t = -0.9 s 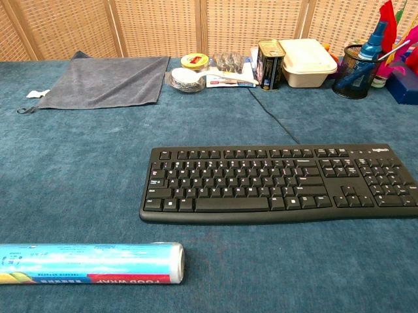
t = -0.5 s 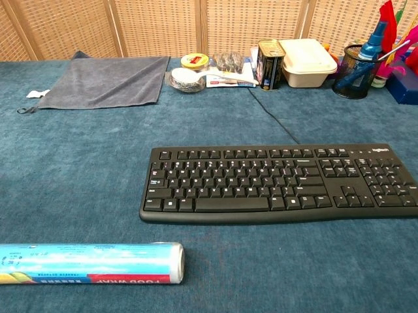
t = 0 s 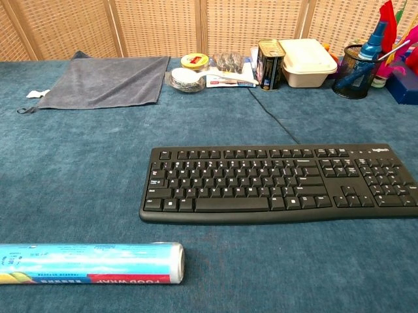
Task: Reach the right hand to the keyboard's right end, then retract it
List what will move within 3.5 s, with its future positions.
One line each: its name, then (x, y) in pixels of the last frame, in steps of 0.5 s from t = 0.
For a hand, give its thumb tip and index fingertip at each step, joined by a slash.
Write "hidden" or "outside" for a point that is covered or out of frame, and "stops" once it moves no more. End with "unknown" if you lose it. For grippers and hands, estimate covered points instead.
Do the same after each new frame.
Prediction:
right robot hand: outside outside (395, 136)/(401, 162) (389, 145)/(396, 168) (384, 147)/(392, 169) (388, 136)/(393, 158) outside outside

